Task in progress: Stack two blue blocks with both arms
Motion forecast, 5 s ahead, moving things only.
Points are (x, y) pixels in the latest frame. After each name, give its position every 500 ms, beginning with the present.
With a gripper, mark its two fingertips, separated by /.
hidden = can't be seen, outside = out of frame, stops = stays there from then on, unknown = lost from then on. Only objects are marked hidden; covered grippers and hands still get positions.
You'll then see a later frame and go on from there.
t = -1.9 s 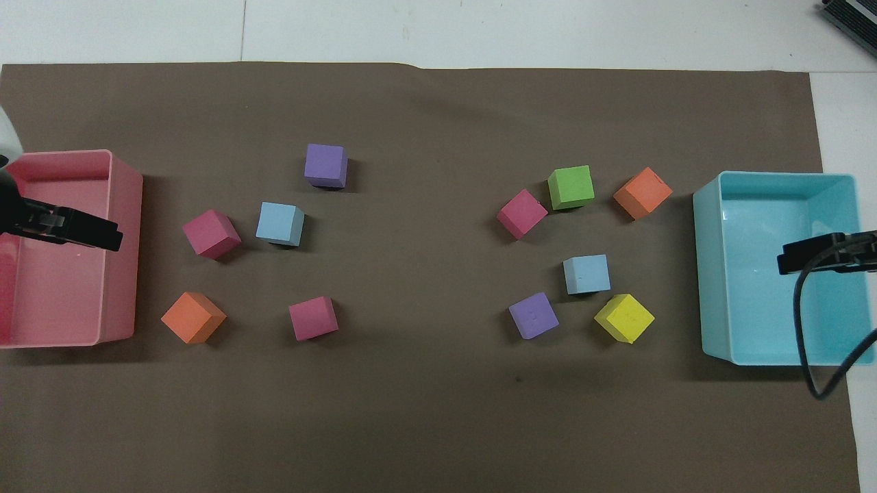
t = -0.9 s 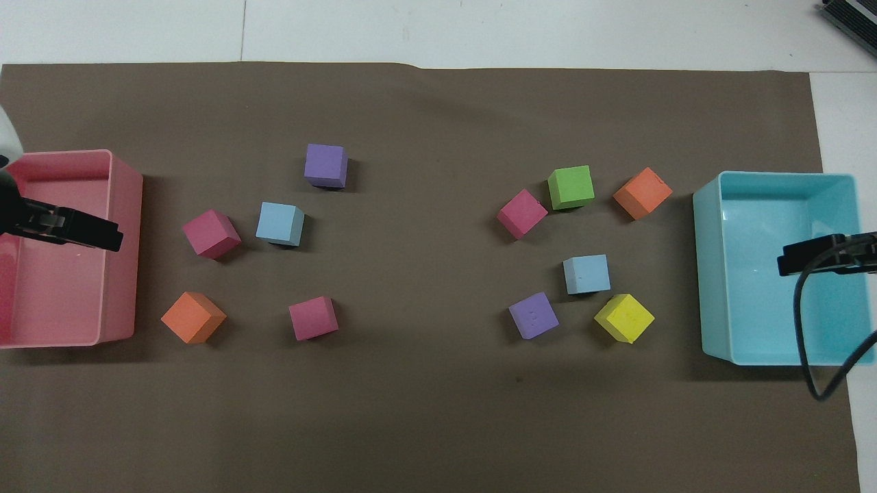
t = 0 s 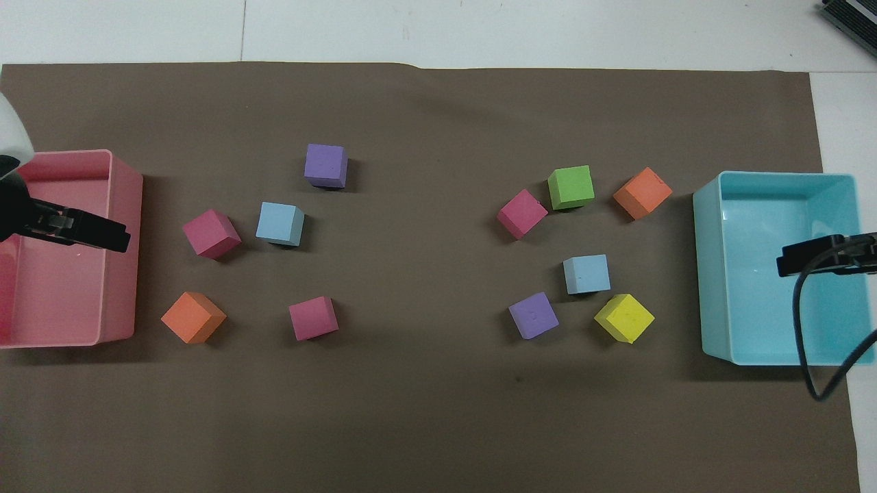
robot's right gripper: (868, 264)/(786, 266) (868, 264)/(786, 266) (867, 264)/(786, 266) (867, 264)/(785, 266) (868, 267)/(786, 270) (837, 257)/(758, 261) (773, 235)/(702, 244) (695, 228)/(632, 234) (644, 237)/(588, 241) (622, 259)/(571, 262) (614, 266)/(566, 269)

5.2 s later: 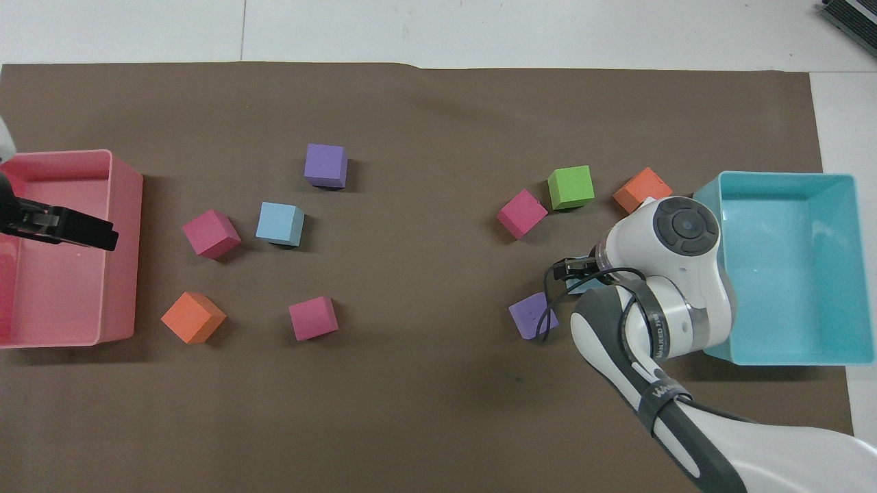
light blue block: (586, 274) (586, 274) (586, 274) (584, 268) (594, 257) (593, 253) (540, 253) (484, 260) hidden hidden hidden
robot's left gripper: (105, 239)/(28, 227) (106, 239)/(28, 227) (111, 240)/(33, 227) (111, 240)/(33, 227) (118, 241)/(41, 227) (128, 251)/(51, 235) (127, 254)/(51, 238) (127, 248)/(50, 233) stops
robot's right gripper: (613, 270)/(566, 273) (613, 274)/(565, 277) (604, 276)/(571, 278) (598, 272)/(569, 273) (611, 263)/(580, 264) (613, 255)/(578, 256) (554, 258)/(519, 257) (484, 264)/(451, 262) (436, 262)/(405, 259) (429, 261)/(399, 261) (436, 269)/(407, 271)

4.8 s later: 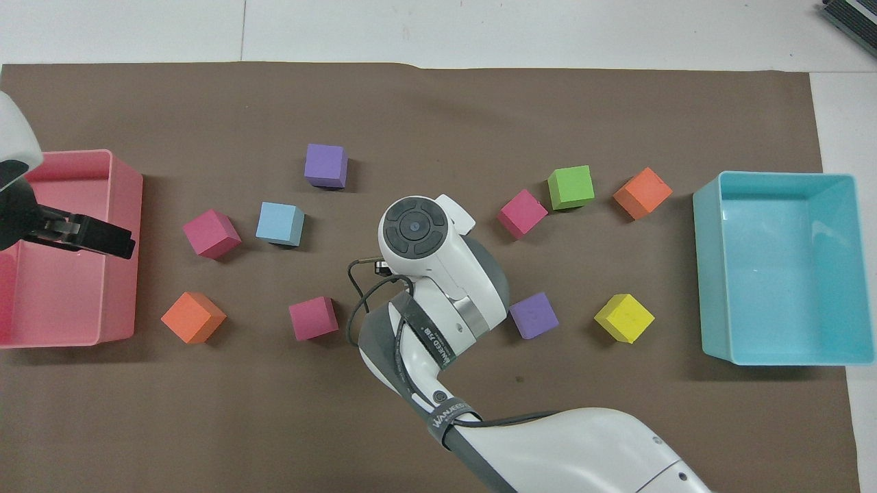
robot's left gripper: (123, 247)/(45, 234) (118, 246)/(40, 234) (117, 241)/(39, 230) (118, 236)/(40, 225) (129, 223)/(53, 211) (188, 205)/(121, 192) (229, 216)/(171, 203) (276, 213)/(225, 204) (290, 214)/(240, 208) (295, 214)/(247, 211) (301, 224)/(254, 221)
robot's right gripper: (436, 268)/(406, 270) (437, 269)/(407, 271) (439, 273)/(410, 275) (444, 272)/(402, 274) (445, 261)/(394, 263) (499, 233)/(442, 233) (545, 228)/(490, 225) (529, 249)/(481, 242) (507, 264)/(467, 256) (477, 267)/(466, 265) (465, 267)/(465, 267)

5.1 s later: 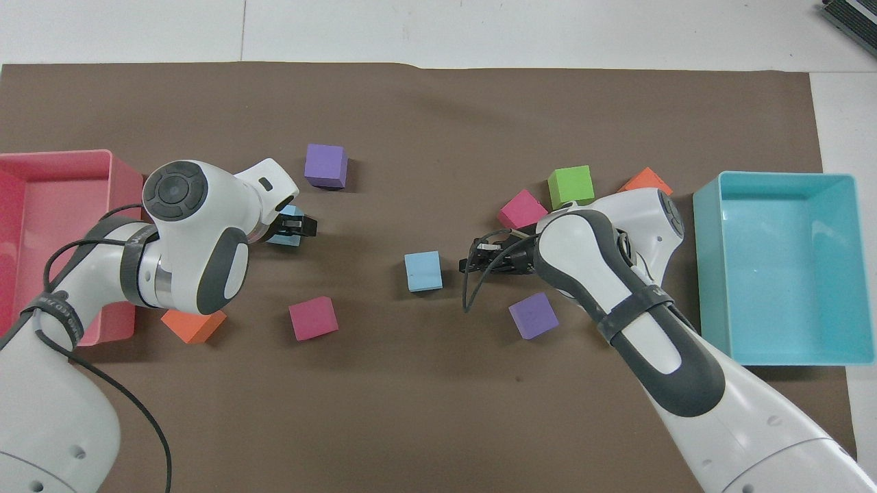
light blue block: (279, 223) (284, 223) (284, 220) (294, 226) (354, 248) (391, 248) hidden hidden hidden hidden hidden
robot's left gripper: (302, 227)/(255, 223) (300, 227)/(264, 226) (296, 225)/(267, 224) (310, 231)/(278, 231) (368, 250)/(335, 252) (400, 248)/(367, 253) (426, 252)/(393, 258) (429, 256)/(397, 261) (439, 260)/(407, 264) stops

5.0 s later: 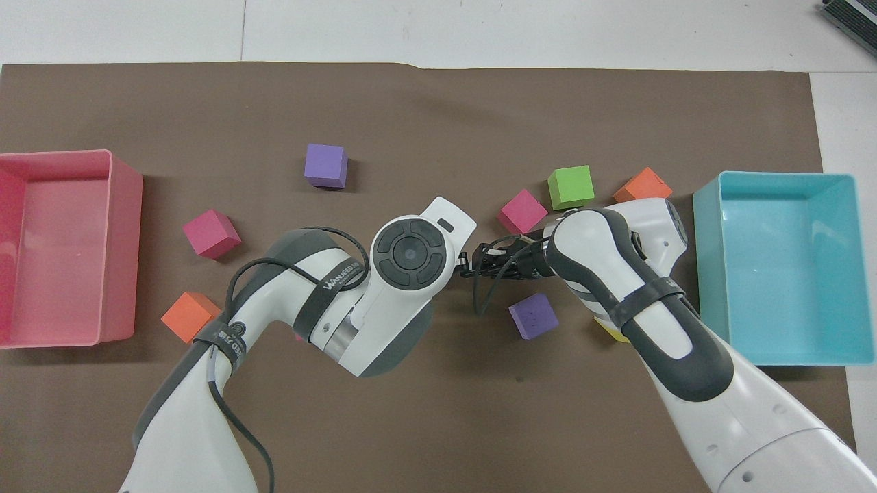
robot's left gripper: (437, 265)/(405, 269) (440, 267)/(408, 271) (439, 269)/(407, 273) (440, 270)/(408, 274) (440, 270)/(408, 274) (439, 270)/(408, 274) (448, 268)/(397, 275) (445, 259)/(392, 267) (416, 259)/(359, 267) (298, 238)/(235, 240) (173, 222)/(100, 219)

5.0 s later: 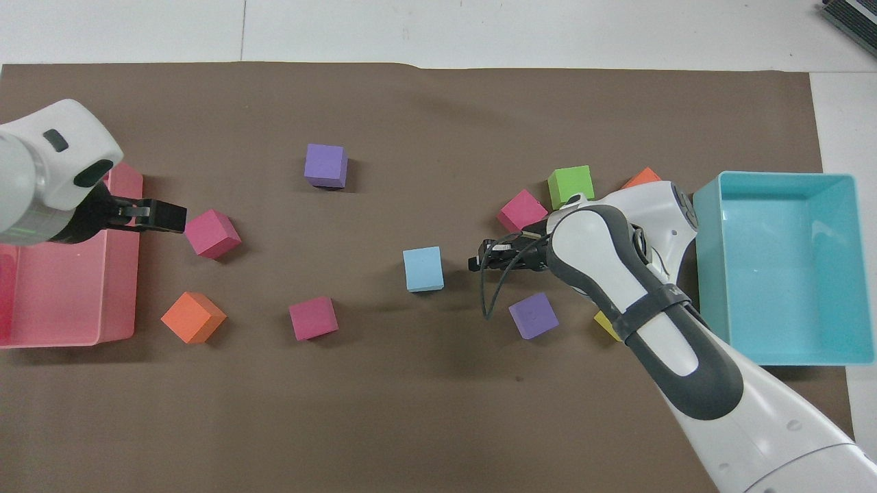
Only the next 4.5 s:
robot's left gripper: (175, 222)/(103, 220) (90, 230)/(10, 226) (108, 233)/(32, 225) (112, 246)/(36, 237) (105, 253)/(27, 243) (102, 242)/(24, 232) (103, 240)/(24, 230) (97, 235)/(18, 225) stops
robot's right gripper: (471, 265)/(471, 265) (506, 251)/(494, 251) (560, 233)/(519, 236) (614, 222)/(562, 231) (677, 211)/(621, 217) (758, 217)/(694, 222) (826, 217)/(754, 218) (864, 232)/(785, 233) (851, 248)/(771, 252) (858, 249)/(777, 253)

